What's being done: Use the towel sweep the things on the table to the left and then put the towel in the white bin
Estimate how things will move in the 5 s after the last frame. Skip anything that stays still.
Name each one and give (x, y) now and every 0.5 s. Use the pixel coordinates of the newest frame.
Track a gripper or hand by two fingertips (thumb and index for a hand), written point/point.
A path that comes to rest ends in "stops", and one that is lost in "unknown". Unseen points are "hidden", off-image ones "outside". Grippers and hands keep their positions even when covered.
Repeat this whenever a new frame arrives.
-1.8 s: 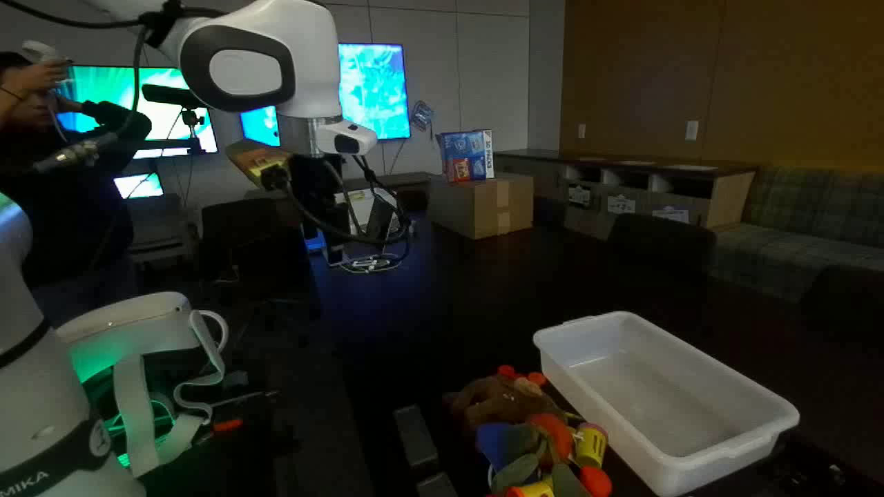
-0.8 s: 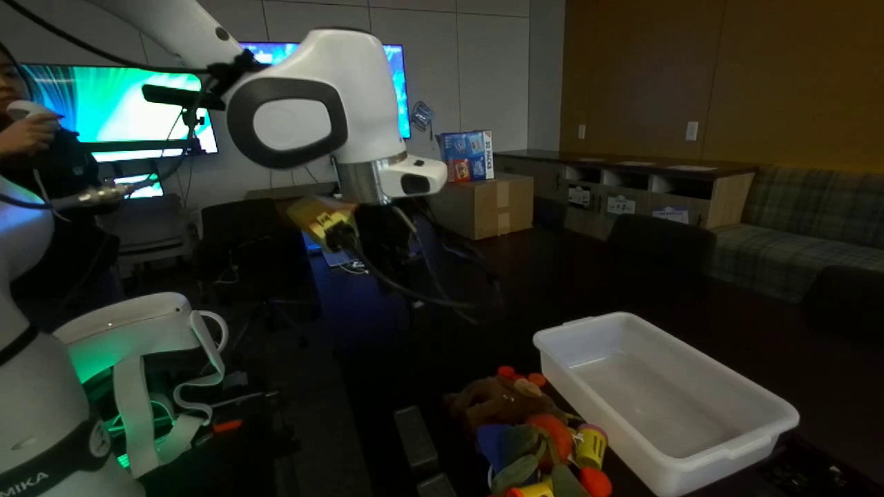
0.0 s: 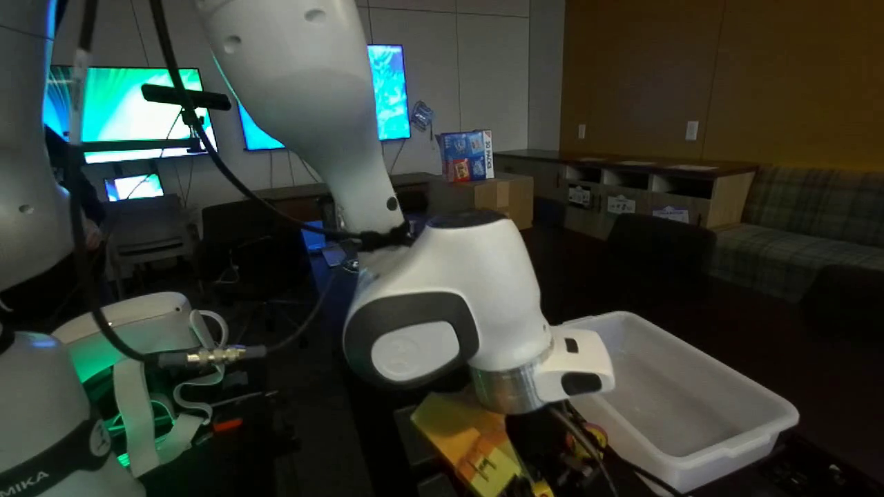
gripper: outside/(525, 475) outside outside outside outside outside outside outside outside outside (381, 481)/(380, 480)

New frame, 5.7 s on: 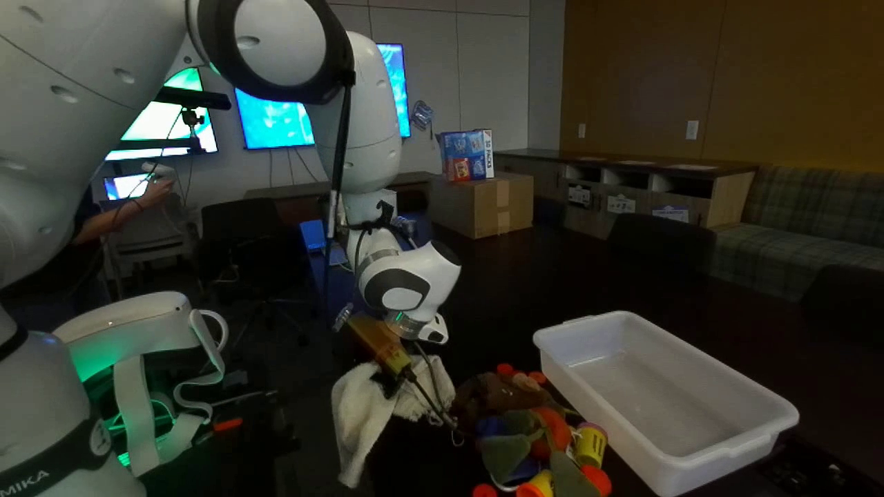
white towel: (384, 409) (366, 356) (354, 347) (369, 367) (425, 414) (542, 460) hidden hidden (621, 487) (523, 436) (476, 360)
brown plush toy: (497, 398) (495, 396) (495, 396) (495, 396) (495, 396) hidden hidden hidden hidden (431, 370) (383, 346)
blue toy with white ring: (493, 443) (492, 442) (492, 442) (492, 442) (492, 442) hidden hidden hidden (474, 433) (435, 402) (398, 374)
orange plush with green leaves: (532, 442) (533, 442) (533, 442) (533, 442) (533, 442) hidden hidden hidden hidden (463, 403) (421, 354)
yellow tub with orange lid: (536, 489) (536, 489) (536, 489) (536, 489) (536, 489) hidden hidden hidden (514, 478) (474, 418) (435, 367)
grey rectangular block: hidden hidden hidden hidden (389, 326) (389, 326) (389, 326) (389, 326) (389, 326) (386, 326) (370, 327)
human hand on the left: (160, 181)/(173, 185) (142, 154)/(153, 159) outside outside (11, 87)/(25, 95) outside outside outside (141, 194)/(154, 200) (186, 183)/(199, 188) (213, 175)/(225, 181)
human hand on the right: outside (110, 211)/(120, 218) (105, 211)/(115, 220) outside outside outside outside (93, 229)/(101, 239) outside (155, 218)/(163, 225) outside
gripper: (366, 387)/(366, 386) (349, 334)/(349, 334) (347, 315)/(346, 315) (361, 324)/(360, 324) (413, 353)/(413, 353) (515, 410)/(515, 409) outside outside outside/(593, 496) (518, 406)/(517, 406) (454, 342)/(453, 341)

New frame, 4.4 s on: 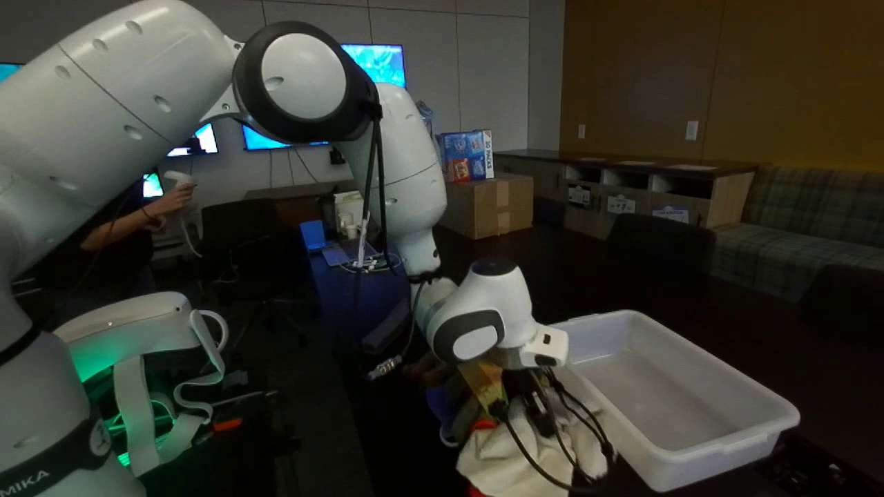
white towel: (533, 453) (480, 367) (471, 347) (465, 331) (477, 329) (541, 369) (586, 435) (567, 491) (518, 481) (474, 431) (445, 366)
brown plush toy: (442, 376) (388, 348) (378, 345) (372, 344) (367, 342) (367, 342) (367, 342) hidden hidden (367, 342) (366, 342)
blue toy with white ring: (443, 409) (401, 376) (396, 371) (395, 368) (394, 366) (394, 366) (394, 366) (394, 366) hidden (394, 364) (394, 362)
orange plush with green leaves: (472, 414) (424, 358) (416, 349) (410, 344) (406, 340) (406, 340) (406, 340) hidden hidden (406, 340) (404, 337)
yellow tub with orange lid: (483, 429) (438, 371) (433, 363) (431, 358) (430, 355) (430, 355) (430, 355) (430, 355) hidden hidden hidden
grey rectangular block: (389, 326) (371, 327) (366, 326) (362, 325) (359, 324) (359, 324) (359, 324) hidden hidden (359, 324) (359, 324)
human hand on the left: (180, 185)/(193, 189) (211, 176)/(223, 181) outside outside outside outside outside outside (105, 177)/(119, 184) (161, 162)/(174, 166) (189, 150)/(200, 155)
human hand on the right: (155, 218)/(163, 225) outside outside outside (134, 215)/(145, 224) (122, 218)/(133, 227) (115, 221)/(126, 231) (115, 224)/(126, 233) (121, 222)/(131, 231) (138, 218)/(147, 226) (154, 214)/(162, 221)
gripper: (533, 422)/(533, 421) (463, 352)/(463, 352) (439, 313)/(439, 313) (448, 292)/(448, 292) (468, 288)/(468, 288) (526, 305)/(526, 304) (630, 390)/(629, 389) outside (512, 490)/(512, 489) (463, 392)/(463, 392) (437, 319)/(437, 319)

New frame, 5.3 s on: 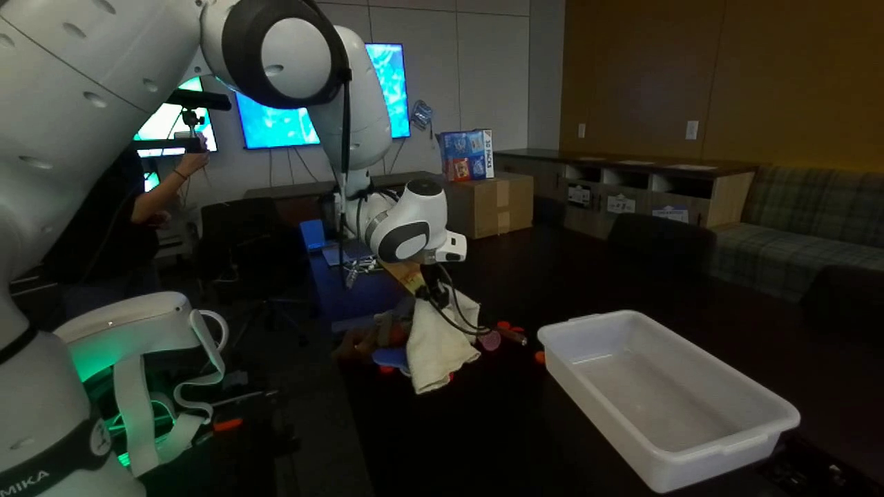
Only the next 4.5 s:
white towel: (442, 338) (454, 301) (489, 269) (539, 270) (593, 289) (638, 313) (651, 355) (655, 382) stops
human hand on the left: (195, 142)/(206, 149) (190, 118)/(201, 123) (206, 95)/(218, 100) outside outside outside outside outside outside outside
human hand on the right: (160, 211)/(168, 218) outside outside outside outside (181, 211)/(191, 221) (175, 211)/(185, 219) (163, 210)/(175, 218) (152, 210)/(163, 218) (128, 212)/(140, 220)
gripper: (429, 300)/(429, 300) (443, 269)/(443, 269) (482, 236)/(482, 235) (544, 214)/(544, 214) (600, 235)/(600, 235) (653, 277)/(651, 277) (659, 286)/(643, 278) (612, 260)/(583, 251) (545, 254)/(519, 242) (497, 252)/(476, 235)

